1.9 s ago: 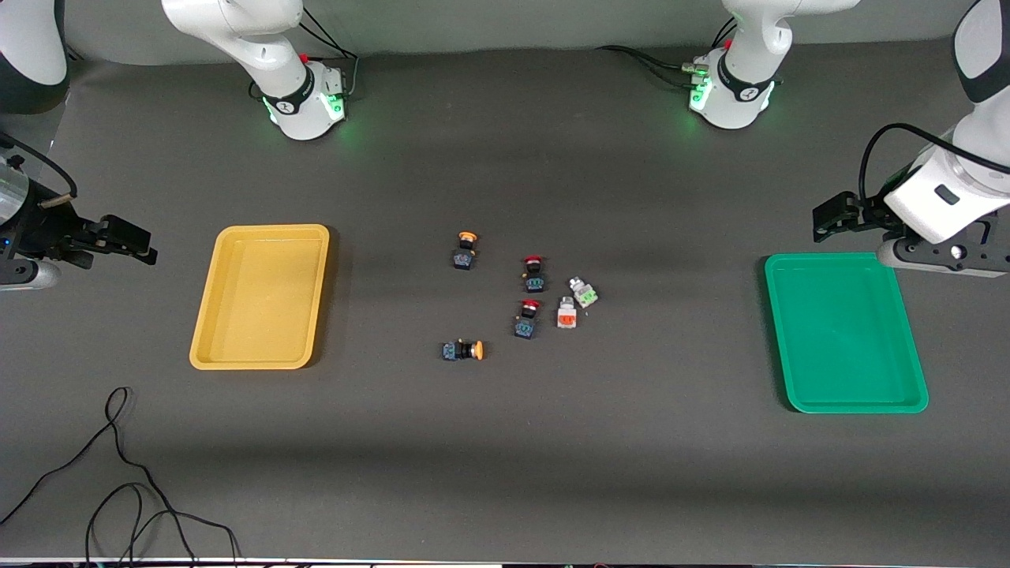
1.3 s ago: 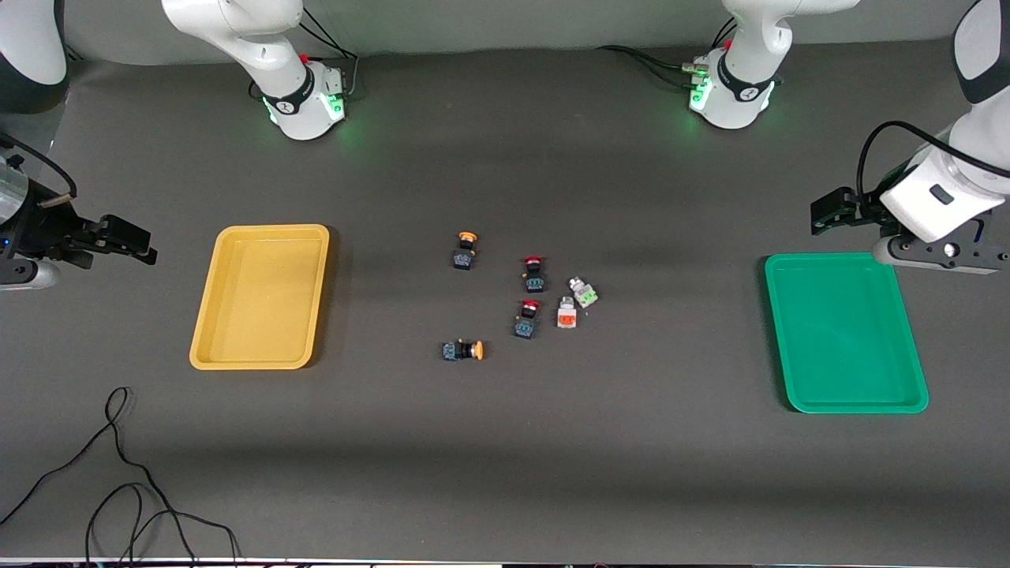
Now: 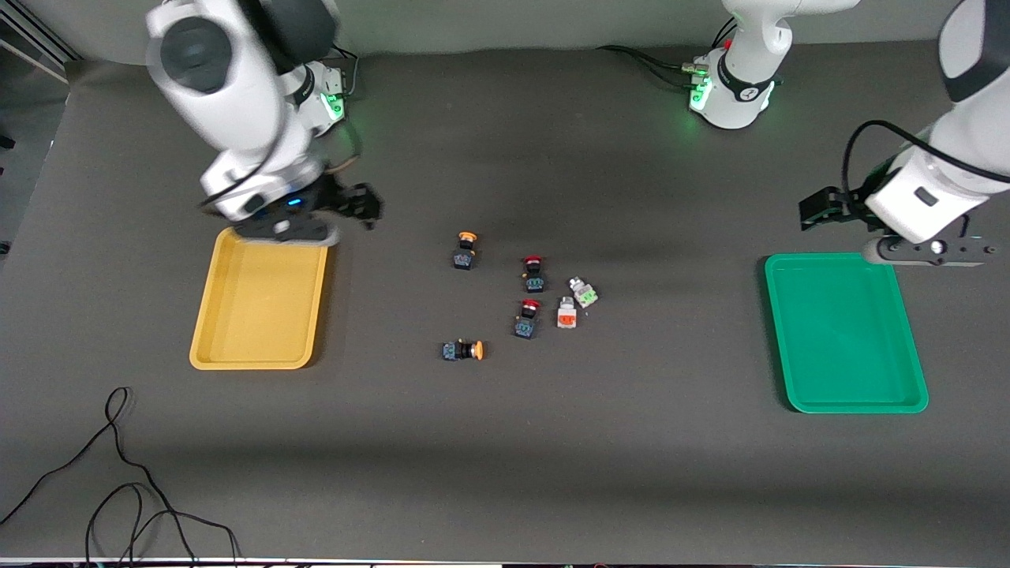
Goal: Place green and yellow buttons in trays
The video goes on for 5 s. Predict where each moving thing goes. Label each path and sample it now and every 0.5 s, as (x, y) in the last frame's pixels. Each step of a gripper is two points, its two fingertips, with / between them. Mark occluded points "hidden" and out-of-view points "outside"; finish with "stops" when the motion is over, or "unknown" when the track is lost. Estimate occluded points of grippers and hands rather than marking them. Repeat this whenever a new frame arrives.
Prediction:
yellow-capped black button: (464, 251) (464, 251) (464, 251) (464, 251) (466, 250) (458, 249) (412, 249) (365, 249) (201, 269) (191, 283) (223, 298)
white button with orange base: (567, 312) (567, 312) (567, 312) (567, 312) hidden hidden hidden hidden hidden hidden (650, 301)
robot's left gripper: (802, 225)/(863, 226) (692, 247)/(748, 242) (623, 285)/(669, 273) (594, 309)/(632, 293) (571, 318)/(608, 306) (552, 318)/(589, 311) (542, 315)/(580, 315) (548, 317)/(585, 320) (557, 318)/(576, 320) (566, 322)/(584, 323) (649, 308)/(671, 302)
robot's right gripper: (318, 221)/(373, 224) (404, 188)/(455, 193) (415, 225)/(460, 229) (441, 253)/(479, 258) (447, 258)/(477, 263) (455, 262)/(471, 264) (437, 239)/(455, 243) (348, 259)/(369, 261) (190, 286)/(212, 285) (183, 298)/(203, 296) (216, 310)/(233, 307)

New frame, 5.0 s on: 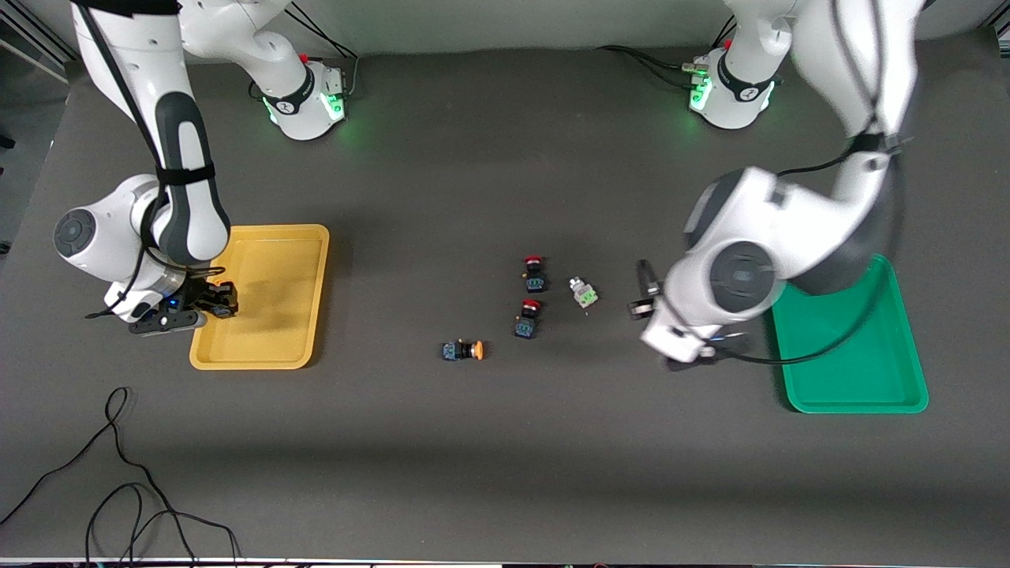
white button with orange base: (650, 301) (826, 297) (873, 306) (866, 317) (857, 325) stops
robot's left gripper: (649, 308)/(671, 302) (814, 307)/(840, 303) (888, 321)/(911, 320) (859, 329)/(879, 327) (847, 330)/(865, 328) (842, 331)/(883, 327) (863, 304)/(913, 301) (793, 288)/(847, 278) (679, 285)/(727, 269) (597, 297)/(637, 276) (574, 299)/(608, 277)
robot's right gripper: (216, 310)/(233, 307) (205, 319)/(235, 315) (191, 335)/(233, 323) (174, 356)/(223, 336) (290, 345)/(338, 336) (349, 342)/(395, 320) (425, 341)/(457, 303) (451, 347)/(470, 306) (436, 362)/(448, 320) (440, 367)/(450, 329) (443, 370)/(452, 333)

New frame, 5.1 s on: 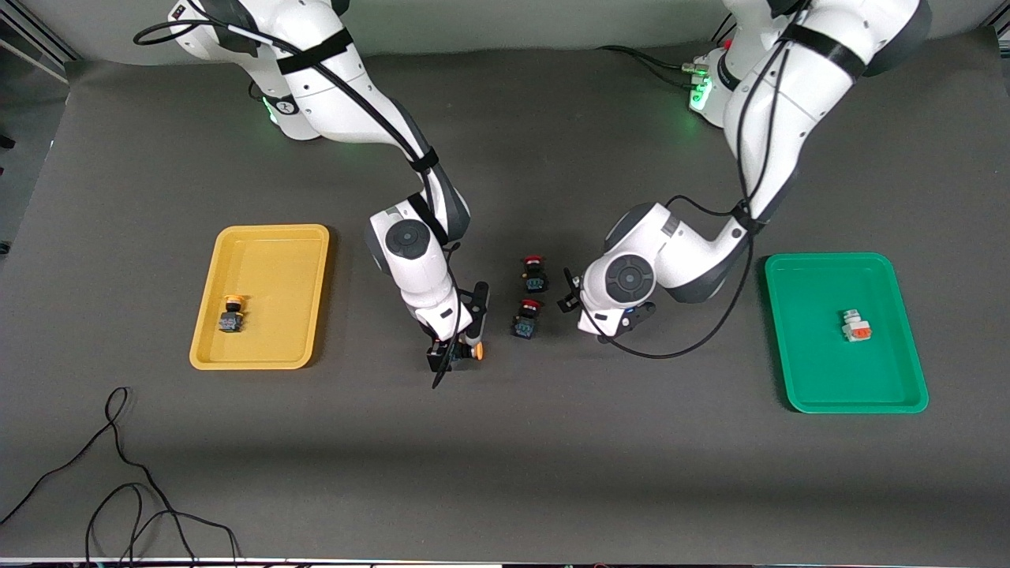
yellow-capped black button: (462, 350) (462, 352) (466, 349) (428, 337) (309, 334) (254, 316) (273, 313) (287, 311) stops
white button with green base: hidden hidden hidden hidden (809, 282) (864, 295) (845, 311) (831, 323) stops
robot's left gripper: (569, 299)/(603, 278) (572, 296)/(590, 285) (586, 298)/(602, 288) (665, 286)/(685, 278) (799, 282)/(824, 279) (854, 296)/(877, 296) (831, 315)/(851, 316) (818, 321)/(837, 323) (817, 326)/(836, 327) (814, 326)/(855, 330) (854, 305)/(906, 307)
robot's right gripper: (445, 370)/(454, 334) (451, 365)/(455, 345) (455, 361)/(459, 343) (416, 346)/(424, 326) (288, 334)/(307, 318) (244, 311)/(263, 303) (273, 302)/(290, 298) (265, 310)/(299, 301) (218, 308)/(258, 294) (170, 294)/(216, 276) (147, 283)/(198, 266)

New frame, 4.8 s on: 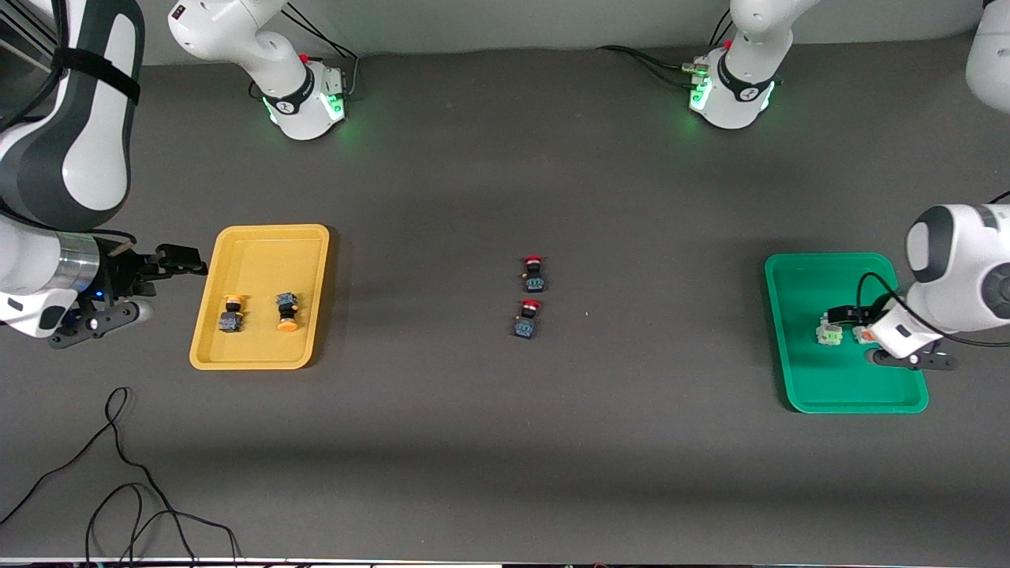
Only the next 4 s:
robot's left gripper: (835, 320)/(882, 323) (891, 285)/(951, 286) (940, 243)/outside (926, 236)/(999, 239) (917, 234)/(991, 238) (884, 230)/(959, 230) (870, 228)/(941, 229) (850, 220)/(918, 223) (849, 220)/(916, 223)
robot's right gripper: (155, 288)/(203, 269) (152, 271)/(205, 256) (139, 245)/(193, 230) (110, 234)/(165, 223) (103, 244)/(160, 234) (99, 248)/(157, 241) (98, 247)/(156, 242) (94, 244)/(153, 239) (90, 244)/(149, 241)

